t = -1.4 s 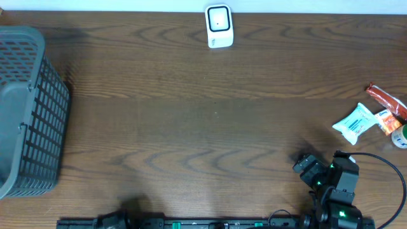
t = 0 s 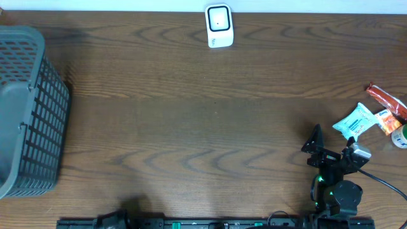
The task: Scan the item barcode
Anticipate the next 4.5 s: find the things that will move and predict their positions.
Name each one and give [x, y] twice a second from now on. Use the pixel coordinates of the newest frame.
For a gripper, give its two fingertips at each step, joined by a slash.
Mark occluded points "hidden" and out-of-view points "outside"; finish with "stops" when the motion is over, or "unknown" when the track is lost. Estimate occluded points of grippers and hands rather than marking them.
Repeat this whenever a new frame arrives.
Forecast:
robot's left gripper: outside outside [60, 204]/[111, 200] [104, 127]/[139, 130] [102, 133]/[134, 131] [97, 134]/[129, 128] stops

